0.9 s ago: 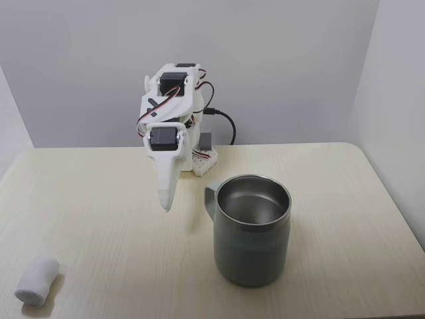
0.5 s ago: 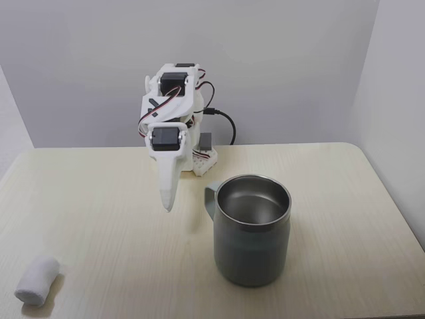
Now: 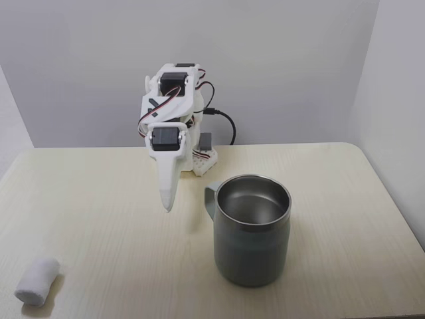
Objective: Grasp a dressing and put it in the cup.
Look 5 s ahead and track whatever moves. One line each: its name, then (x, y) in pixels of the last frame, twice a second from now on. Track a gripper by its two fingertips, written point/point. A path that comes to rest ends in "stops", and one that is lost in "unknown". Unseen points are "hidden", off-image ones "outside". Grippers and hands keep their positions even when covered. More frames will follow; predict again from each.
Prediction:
white robot gripper: (169, 208)/(169, 211) (162, 173)/(161, 175) (146, 138)/(145, 140) (77, 117)/(75, 118) (11, 129)/(9, 131) (7, 184)/(12, 185) (0, 237)/(5, 239) (0, 248)/(1, 251) (21, 242)/(46, 250) (21, 254)/(55, 264) (17, 268)/(46, 277)

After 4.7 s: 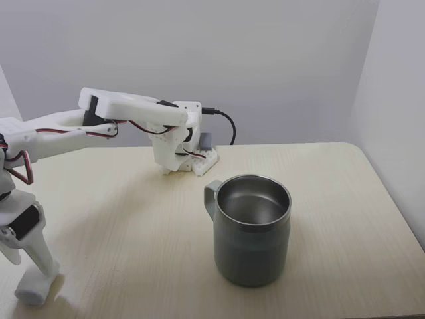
white gauze roll: (37, 280) (30, 280) (23, 280) (21, 260) (36, 199) (95, 144) (173, 145) (236, 158) (245, 176) (248, 196) (251, 238)
white robot gripper: (17, 263)/(50, 273) (17, 272)/(43, 280) (15, 276)/(36, 283) (14, 255)/(35, 261) (28, 195)/(51, 201) (87, 142)/(112, 145) (165, 143)/(190, 143) (227, 156)/(252, 154) (237, 172)/(263, 170) (238, 175)/(270, 178) (240, 178)/(274, 177)

